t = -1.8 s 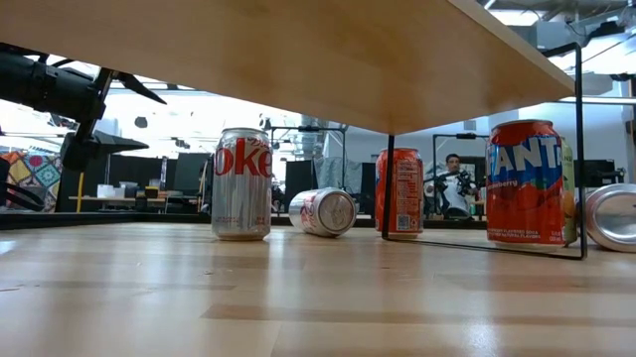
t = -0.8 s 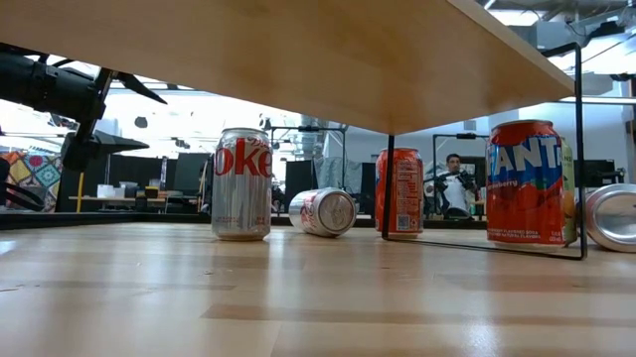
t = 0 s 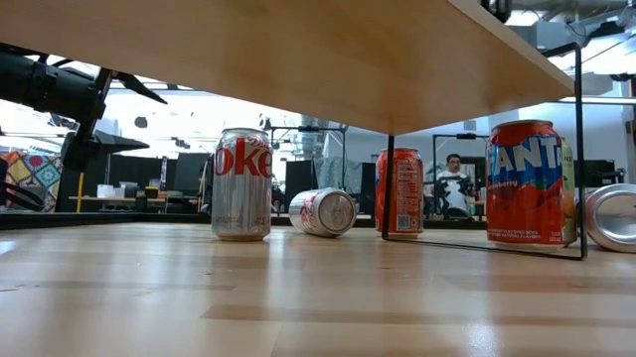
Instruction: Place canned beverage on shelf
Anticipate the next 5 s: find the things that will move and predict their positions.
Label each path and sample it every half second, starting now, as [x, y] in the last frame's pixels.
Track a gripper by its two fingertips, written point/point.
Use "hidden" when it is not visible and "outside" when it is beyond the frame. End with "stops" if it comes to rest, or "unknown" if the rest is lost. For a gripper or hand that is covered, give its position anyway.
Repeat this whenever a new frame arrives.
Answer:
right gripper: outside outside outside outside outside outside outside [306, 55]/[276, 71] [279, 75]/[249, 90] [257, 97]/[229, 109] [248, 124]/[221, 134]

